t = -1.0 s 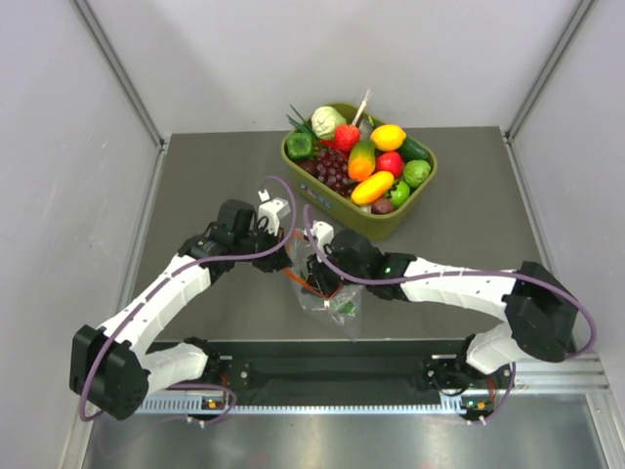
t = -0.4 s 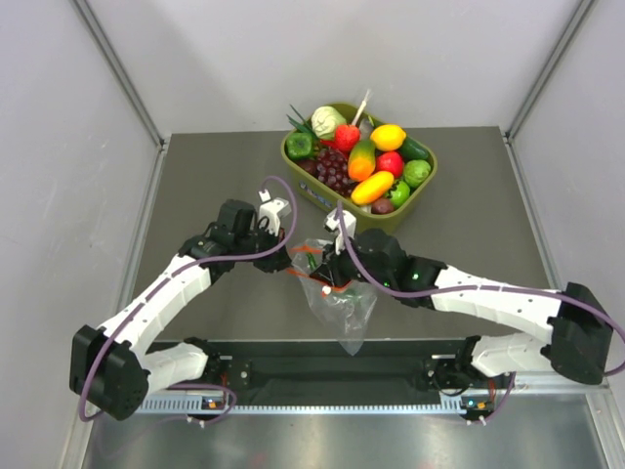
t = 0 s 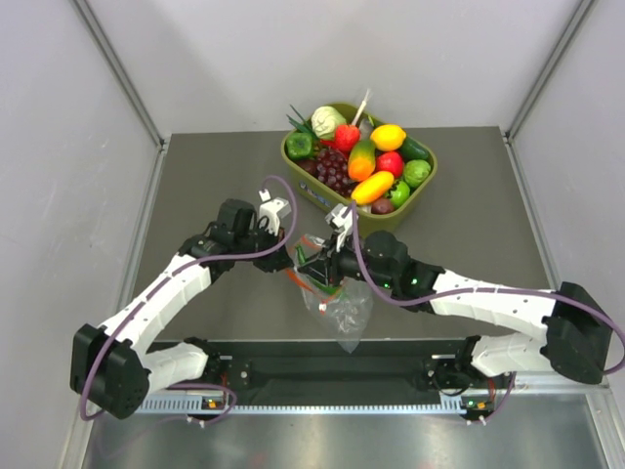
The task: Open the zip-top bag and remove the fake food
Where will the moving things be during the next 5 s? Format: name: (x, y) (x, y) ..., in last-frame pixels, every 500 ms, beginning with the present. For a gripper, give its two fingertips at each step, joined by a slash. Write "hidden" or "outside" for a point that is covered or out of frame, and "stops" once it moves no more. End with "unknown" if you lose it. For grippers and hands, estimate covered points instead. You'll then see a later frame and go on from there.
clear zip-top bag with orange seal: (334, 290) (331, 285) (327, 280) (326, 280) (325, 280) (325, 280) (325, 280) (324, 280) (316, 276) (312, 276) (310, 277)
long green chili pepper: (315, 274) (321, 252) (339, 216) (379, 183) (397, 170) (400, 177) stops
robot's left gripper: (293, 264)/(293, 264) (292, 263)/(292, 263) (292, 263)/(292, 263) (292, 263)/(292, 263) (291, 263)/(291, 263) (291, 263)/(291, 263) (291, 264)/(291, 264) (291, 264)/(291, 264) (277, 257)/(280, 258) (251, 247)/(275, 252) (210, 224)/(243, 223)
robot's right gripper: (300, 266)/(302, 263) (299, 234)/(302, 232) (331, 197)/(334, 195) (380, 157)/(383, 157) (399, 143)/(403, 144) (405, 148)/(408, 150) (406, 158)/(412, 161) (408, 155)/(429, 164) (431, 171)/(458, 177) (439, 210)/(471, 214) (443, 221)/(478, 225)

